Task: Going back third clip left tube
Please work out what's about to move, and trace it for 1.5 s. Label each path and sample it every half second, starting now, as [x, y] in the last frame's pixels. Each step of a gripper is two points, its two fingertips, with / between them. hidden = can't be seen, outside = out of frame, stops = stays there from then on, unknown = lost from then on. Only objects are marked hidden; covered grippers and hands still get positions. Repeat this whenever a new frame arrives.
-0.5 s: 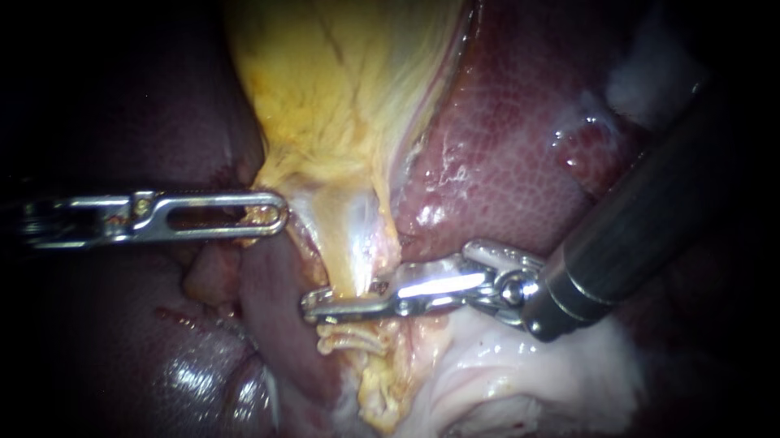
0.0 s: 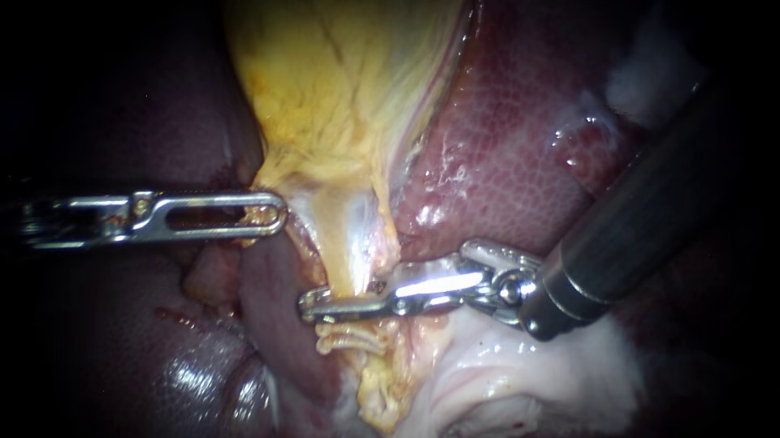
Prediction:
white surgical clip: [340, 305] [355, 281] stops
right gripper: [302, 315]/[301, 298] [345, 305]/[384, 254] [412, 307]/[407, 249] [483, 269]/[470, 203]

